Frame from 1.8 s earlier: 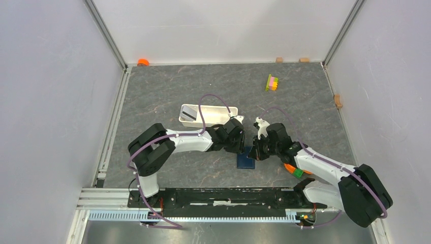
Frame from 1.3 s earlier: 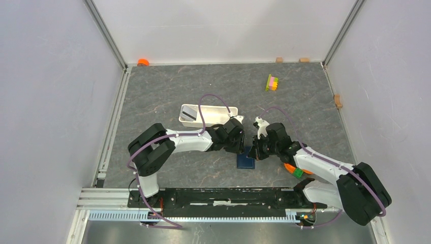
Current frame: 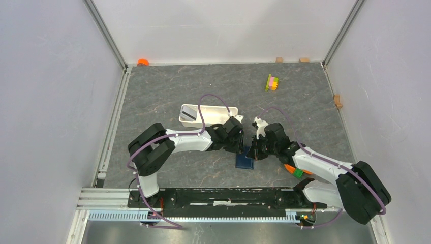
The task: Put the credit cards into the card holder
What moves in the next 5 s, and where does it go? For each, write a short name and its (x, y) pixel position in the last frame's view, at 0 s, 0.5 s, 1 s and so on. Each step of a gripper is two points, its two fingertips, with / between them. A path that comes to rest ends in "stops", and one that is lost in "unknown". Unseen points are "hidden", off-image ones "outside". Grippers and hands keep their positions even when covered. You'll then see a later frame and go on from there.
robot's right gripper: (246, 155)/(246, 155) (246, 155)/(246, 155) (245, 155)/(245, 155) (240, 158)/(240, 158) (245, 154)/(248, 152) (250, 156)/(256, 153) (251, 154)/(256, 153) (252, 155)/(254, 155) (254, 154)/(254, 154) (251, 154)/(251, 154) (250, 155)/(250, 155)

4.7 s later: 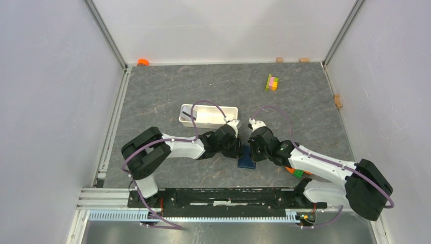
dark blue card holder: (247, 157) (247, 157) (247, 157) (247, 157) (247, 157) (247, 157) (247, 157) (247, 157) (240, 157) (236, 155) (236, 154)
robot's left gripper: (240, 154)/(244, 155) (240, 154)/(244, 155) (240, 154)/(244, 155) (240, 154)/(244, 155) (240, 154)/(243, 155) (240, 154)/(243, 154) (240, 154)/(243, 154) (234, 154)/(239, 156) (223, 151)/(229, 152) (215, 151)/(220, 152) (217, 151)/(224, 151)
robot's right gripper: (250, 155)/(250, 155) (249, 155)/(249, 155) (248, 155)/(248, 155) (248, 156)/(248, 156) (248, 156)/(248, 156) (248, 157)/(248, 157) (247, 158)/(247, 158) (246, 158)/(246, 158) (237, 157)/(237, 157) (230, 155)/(230, 155) (233, 150)/(237, 150)

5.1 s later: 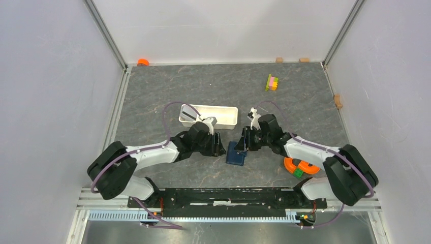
robot's left gripper: (218, 151)/(226, 152) (226, 151)/(232, 152) (232, 154)/(236, 155) (232, 154)/(236, 154) (233, 153)/(236, 154) (233, 153)/(236, 153) (233, 153)/(236, 153) (226, 152)/(235, 154) (213, 139)/(227, 140) (218, 148)/(231, 148) (222, 152)/(232, 151)
robot's right gripper: (235, 148)/(240, 148) (239, 148)/(244, 147) (239, 151)/(244, 149) (241, 151)/(246, 149) (245, 151)/(248, 150) (246, 150)/(246, 150) (250, 148)/(250, 148) (248, 146)/(267, 143) (249, 145)/(267, 141) (242, 159)/(253, 158) (239, 154)/(247, 152)

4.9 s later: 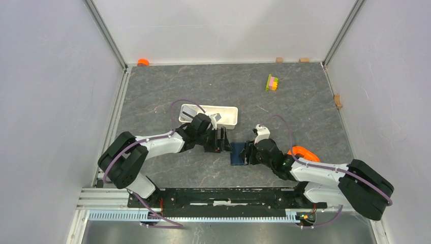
robot's right gripper: (240, 154)/(249, 152) (230, 145)/(242, 139) (232, 147)/(238, 143) (233, 149)/(238, 146) (235, 149)/(238, 147) (236, 147)/(236, 147) (236, 148)/(236, 148) (234, 151)/(234, 151) stops

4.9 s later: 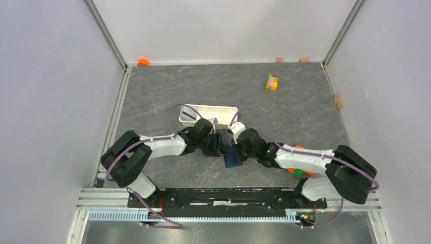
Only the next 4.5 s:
dark blue card holder: (233, 156) (233, 156) (233, 156) (236, 153) (236, 149) (236, 148) (236, 148) (236, 148) (244, 144) (244, 144)
robot's left gripper: (221, 154)/(227, 154) (223, 154)/(227, 153) (223, 153)/(227, 153) (223, 153)/(227, 153) (220, 153)/(225, 152) (219, 142)/(224, 142) (211, 136)/(217, 137) (190, 124)/(198, 124) (161, 122)/(178, 118) (148, 120)/(167, 116)
robot's right gripper: (234, 153)/(234, 153) (233, 153)/(233, 153) (234, 155)/(234, 155) (236, 153)/(236, 153) (237, 148)/(237, 148) (236, 148)/(236, 148) (233, 148)/(233, 148) (231, 148)/(231, 148) (238, 139)/(245, 137) (271, 123)/(289, 121)

